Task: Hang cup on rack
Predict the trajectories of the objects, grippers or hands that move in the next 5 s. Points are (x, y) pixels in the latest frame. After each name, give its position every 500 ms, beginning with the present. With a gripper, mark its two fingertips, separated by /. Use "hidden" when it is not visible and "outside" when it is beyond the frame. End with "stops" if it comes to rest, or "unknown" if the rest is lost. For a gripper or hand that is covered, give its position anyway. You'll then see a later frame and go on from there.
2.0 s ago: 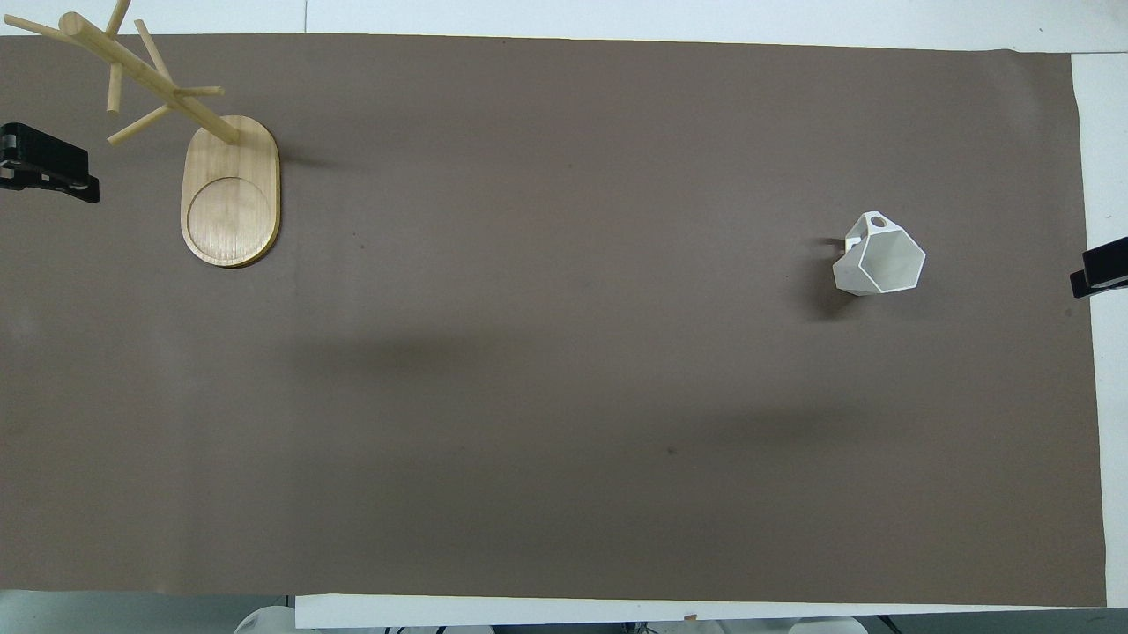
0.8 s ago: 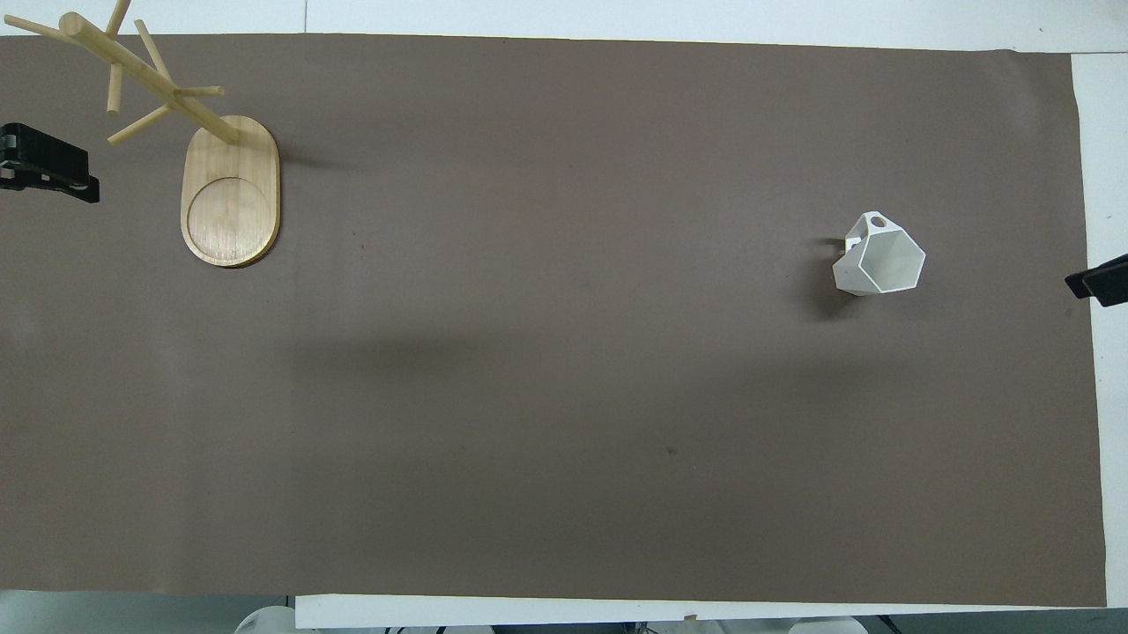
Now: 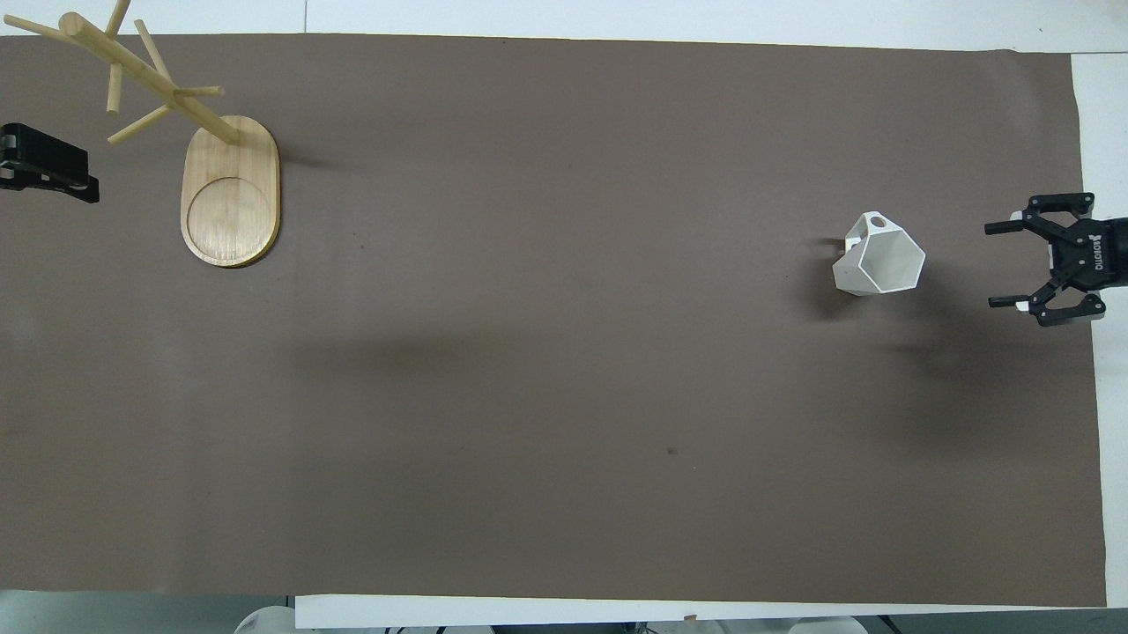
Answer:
white hexagonal cup: (880, 257) (880, 257) (880, 257) (879, 259) (874, 270) (819, 256) (701, 206) (551, 192) (505, 195) (488, 191) (486, 191)
robot's left gripper: (84, 190)/outside (84, 190)/outside (84, 190)/outside (84, 190)/outside (84, 190)/outside (84, 190)/outside (87, 193)/outside (295, 200)/(202, 238) (423, 248)/(348, 298) (457, 230)/(392, 276) (464, 206)/(406, 250)
robot's right gripper: (978, 230)/(983, 297) (918, 212)/(930, 275) (903, 219)/(916, 280) (869, 238)/(885, 300) (843, 262)/(859, 320) (795, 254)/(811, 302) (685, 195)/(697, 249) (517, 191)/(519, 246) (480, 188)/(478, 243) stops

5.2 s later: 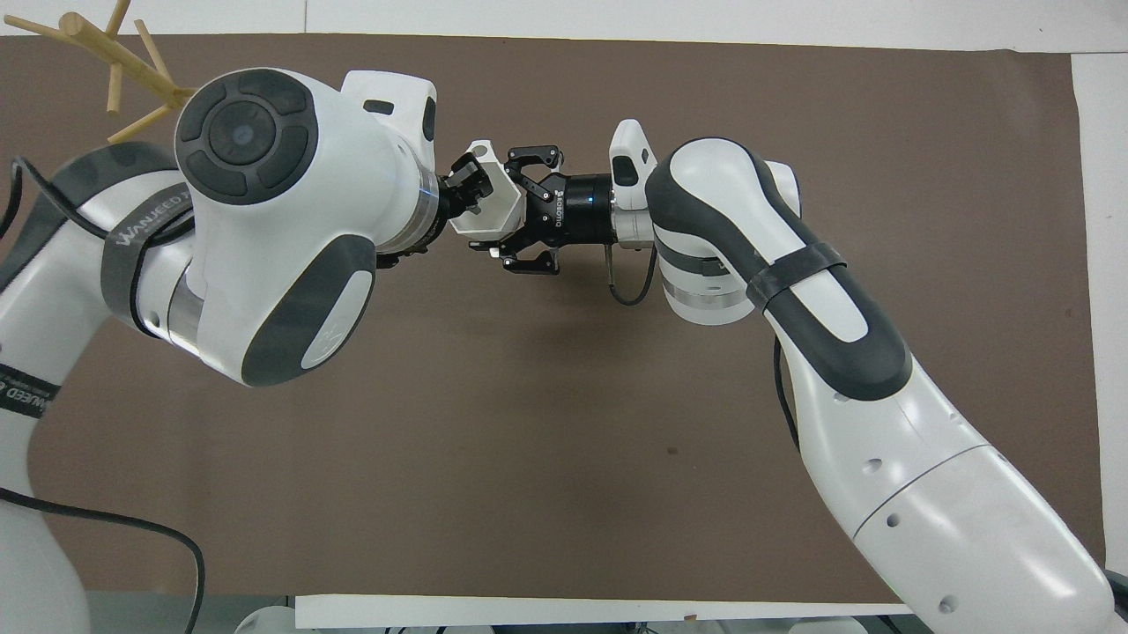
white hexagonal cup: (485, 194) (485, 193) (486, 190) (471, 173) (419, 154) (376, 168) (351, 169) (307, 138) (273, 125) (255, 116) (231, 121)
robot's left gripper: (468, 202)/(416, 242) (459, 211)/(443, 224) (453, 216)/(451, 218) (451, 208)/(449, 209) (379, 163)/(377, 165) (361, 207)/(360, 209) (336, 205)/(335, 207) (280, 169)/(279, 170) (253, 153)/(252, 155) (239, 148)/(239, 150) (216, 154)/(215, 156)
robot's right gripper: (474, 185)/(471, 242) (474, 185)/(471, 242) (476, 183)/(472, 240) (536, 149)/(533, 221) (742, 158)/(748, 226) (913, 149)/(915, 222) (1079, 166)/(1052, 245) outside/(1068, 261) outside/(1050, 265) outside/(1064, 278) outside/(1067, 284)

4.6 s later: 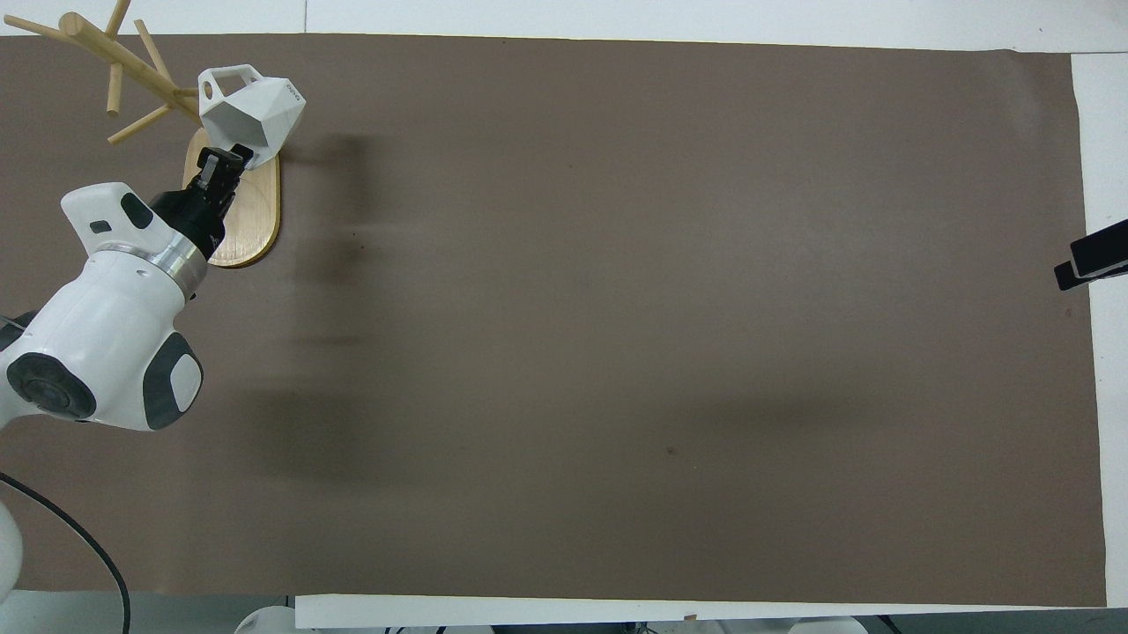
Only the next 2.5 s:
white hexagonal cup: (252, 116) (226, 123) stops
robot's left gripper: (239, 149)/(239, 151) (210, 150)/(209, 158) (187, 118)/(174, 180) (131, 188)/(89, 258) (66, 242)/outside (59, 238)/outside
robot's right gripper: outside/(1065, 278) outside/(1072, 292) outside/(1072, 301) outside/(1081, 304) outside/(1076, 307) outside/(1071, 307)

